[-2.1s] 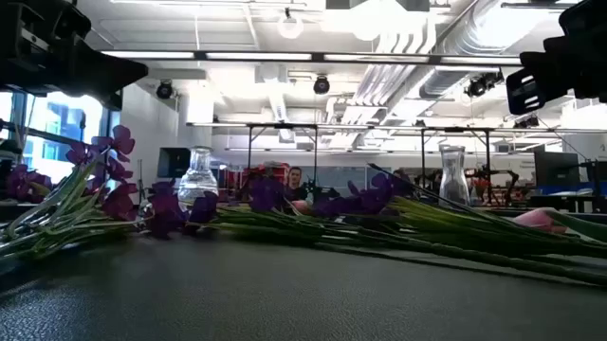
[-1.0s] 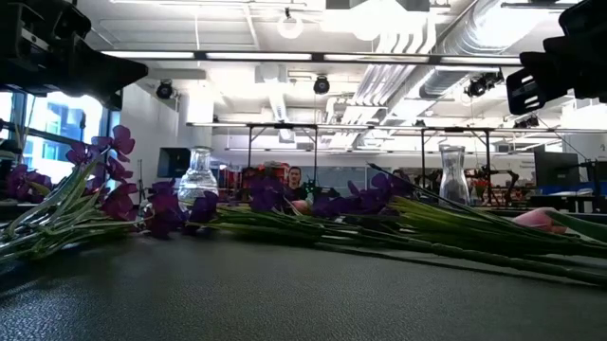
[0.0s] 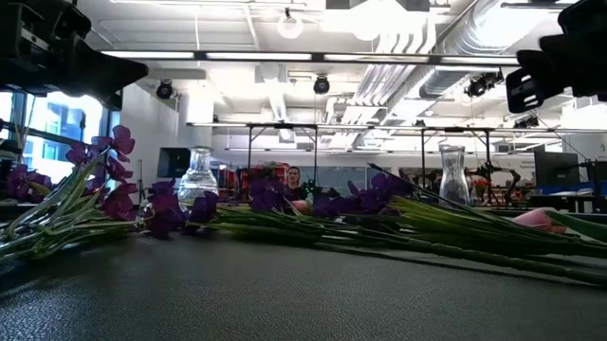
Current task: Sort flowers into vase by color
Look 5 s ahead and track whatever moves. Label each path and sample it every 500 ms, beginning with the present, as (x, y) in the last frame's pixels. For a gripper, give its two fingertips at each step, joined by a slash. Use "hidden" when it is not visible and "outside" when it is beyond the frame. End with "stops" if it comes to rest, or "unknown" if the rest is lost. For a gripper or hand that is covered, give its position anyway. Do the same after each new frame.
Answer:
purple flower bunch with grassy leaves: (417, 207) (417, 207) (417, 207) (417, 207) (417, 207) (417, 207) (415, 205) (405, 174) (399, 70) (440, 24) (447, 43)
right gripper: (517, 53)/(521, 63) (493, 68)/(494, 80) (469, 83)/(467, 97) (453, 73)/(451, 89) (430, 108)/(438, 119) (445, 203)/(469, 201) (451, 212)/(463, 212) (429, 183)/(435, 185) (401, 81)/(404, 89) (439, 36)/(440, 44) (444, 56)/(445, 63)

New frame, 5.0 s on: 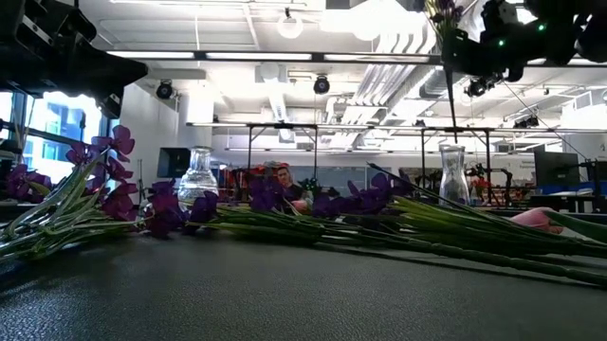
purple flower bunch with grassy leaves: (447, 43) (443, 57) (433, 75) (436, 95) (444, 117) stops
pink tulip: (574, 224) (574, 224) (574, 224) (574, 224) (574, 224) (574, 224) (574, 224) (574, 224) (574, 224) (569, 221) (471, 144)
right gripper: (444, 56)/(445, 63) (440, 69)/(441, 77) (430, 82)/(432, 90) (427, 86)/(436, 99) (429, 91)/(450, 103) (438, 99)/(461, 103) (445, 121)/(469, 133) (494, 164)/(517, 177) (568, 213)/(592, 219) (595, 220)/(605, 223) (482, 157)/(489, 159)

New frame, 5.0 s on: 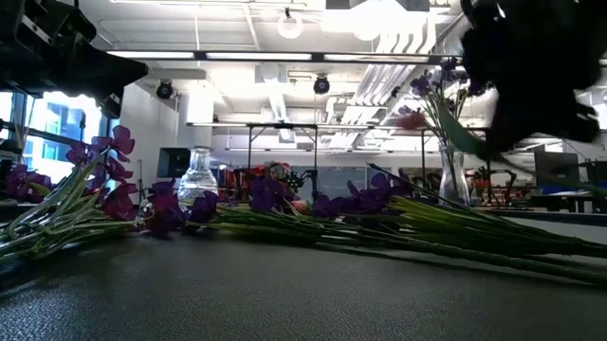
pink tulip: (471, 144) (391, 33) (347, 38) (312, 38) (292, 38) (288, 38) (291, 39) (290, 39) (288, 39) (285, 38) (236, 39)
left gripper: (148, 66)/(147, 73) (118, 41)/(116, 50) (138, 22)/(138, 30) (170, 10)/(180, 29) (218, 8)/(230, 29) (274, 9)/(285, 31) (301, 2)/(313, 21) (303, 7)/(312, 22) (300, 15)/(305, 27) (297, 24)/(297, 31) (244, 32)/(244, 38)
right gripper: (482, 157)/(489, 159) (377, 5)/(382, 12) (340, 0)/(343, 0) (314, 0)/(317, 0) (302, 0)/(304, 0) (300, 0)/(303, 0) (301, 0)/(304, 0) (310, 0)/(313, 0) (320, 0)/(324, 0) (330, 0)/(335, 0) (336, 0)/(344, 0)

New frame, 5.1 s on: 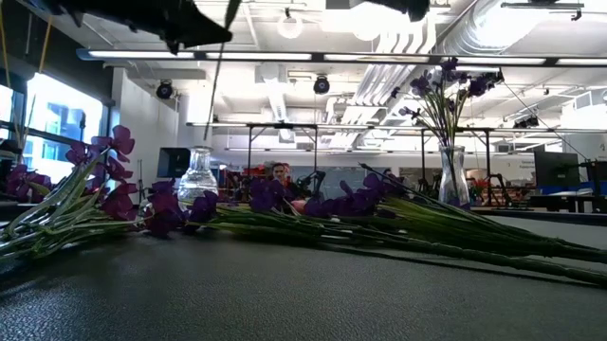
pink tulip: (224, 40) (213, 59) (225, 68) (221, 79) (216, 99) (218, 123) (222, 129) stops
left gripper: (231, 34)/(230, 39) (217, 65)/(216, 70) (228, 76)/(227, 81) (225, 85)/(223, 91) (220, 99)/(218, 105) (213, 99)/(211, 115) (193, 67)/(196, 111) (193, 71)/(193, 100) (192, 74)/(189, 88) (190, 85)/(187, 96) (190, 86)/(187, 97)
right gripper: (337, 0)/(346, 0) (308, 10)/(318, 31) (306, 11)/(316, 32) (306, 11)/(316, 32) (306, 11)/(316, 32) (307, 12)/(316, 33) (328, 29)/(337, 47) (419, 94)/(430, 105) (511, 159)/(522, 163) (495, 217)/(507, 218) (490, 242)/(502, 242)

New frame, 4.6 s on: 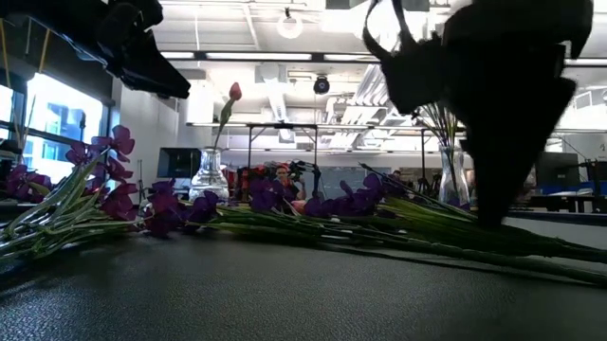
purple flower bunch with grassy leaves: (432, 221) (425, 219) (420, 197) (421, 105) (421, 54) (452, 44) (467, 60) (457, 92) (455, 109) (455, 116) (455, 121)
purple flower bunch with thick stem: (318, 230) (309, 234) (302, 238) stops
right gripper: (484, 227)/(496, 228) (492, 245)/(504, 246) (490, 237)/(502, 239) (446, 133)/(458, 141) (414, 64)/(420, 73) (445, 53)/(449, 62) (458, 63)/(461, 72) (448, 91)/(451, 100) (450, 104)/(457, 112) (456, 104)/(472, 109) (457, 106)/(480, 109)

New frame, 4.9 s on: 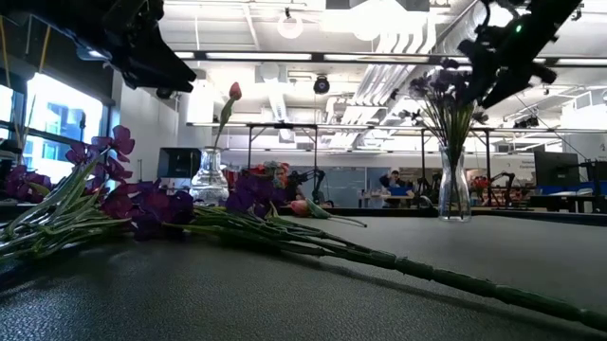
pink tulip: hidden hidden hidden hidden hidden hidden hidden hidden (187, 134) (209, 48) (241, 43)
left gripper: (196, 77)/(192, 90) (203, 85)/(201, 98) (210, 94)/(211, 105) (216, 102)/(221, 113) (155, 152)/(177, 157) (130, 191)/(158, 192) (154, 211)/(173, 210) (164, 196)/(170, 197) (177, 126)/(181, 130) (211, 35)/(212, 43) (245, 34)/(242, 41)
right gripper: (460, 104)/(484, 107) (446, 111)/(466, 119) (432, 117)/(449, 131) (417, 124)/(432, 143) (417, 130)/(426, 145) (414, 132)/(421, 146) (410, 129)/(418, 145) (419, 98)/(425, 121) (440, 53)/(438, 83) (459, 32)/(450, 63) (461, 31)/(452, 63)

